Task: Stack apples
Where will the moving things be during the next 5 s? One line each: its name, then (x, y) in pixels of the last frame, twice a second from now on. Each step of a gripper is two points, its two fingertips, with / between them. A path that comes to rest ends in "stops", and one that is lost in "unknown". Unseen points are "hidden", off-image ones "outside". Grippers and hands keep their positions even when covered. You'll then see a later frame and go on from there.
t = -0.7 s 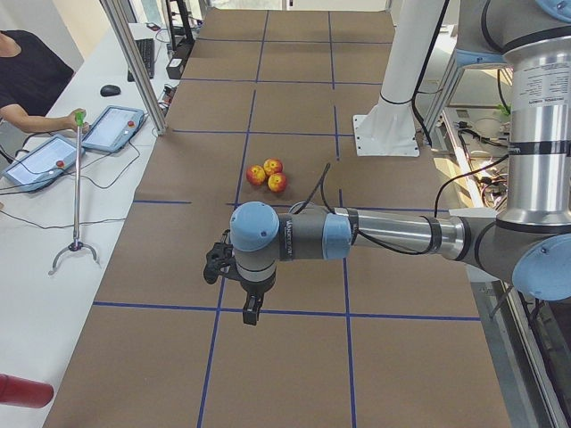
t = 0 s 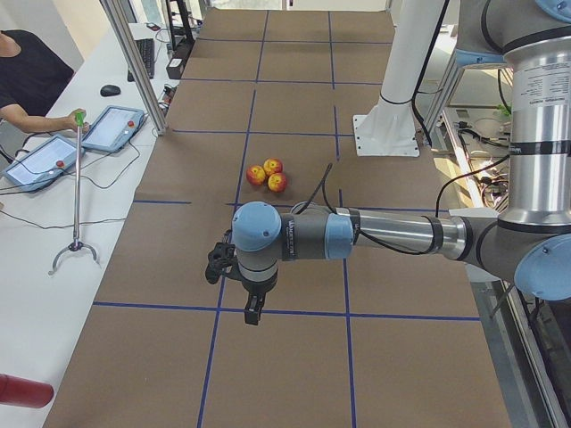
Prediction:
red-yellow apple: hidden hidden hidden (263, 239) (263, 239) (263, 239) (263, 239) (263, 237) (262, 222) (261, 179) (263, 171)
black robot gripper: (252, 324)/(254, 306) (248, 312)/(251, 295) (245, 300)/(248, 284) (252, 268)/(254, 254) (258, 246)/(260, 234) (260, 245)/(261, 233) (261, 249)/(262, 236) (262, 248)/(263, 235) (262, 232)/(263, 219) (261, 189)/(262, 177) (264, 181)/(264, 170)

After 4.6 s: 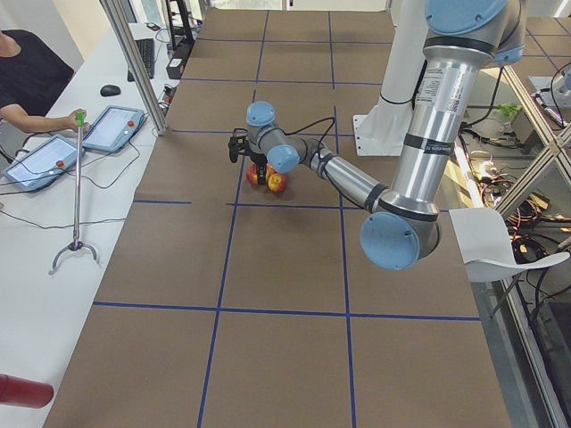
red-yellow apple: (261, 174) (264, 170) (266, 167) (269, 164) (269, 164) (269, 164) hidden hidden (269, 164) stops
black robot gripper: (261, 184)/(262, 172) (264, 180)/(265, 169) (268, 177)/(268, 166) (270, 174)/(270, 163) (269, 174)/(270, 162) (265, 176)/(266, 164) (246, 225)/(248, 211) (241, 278)/(243, 262) (238, 323)/(241, 305) (245, 328)/(248, 310) (253, 333)/(255, 314)

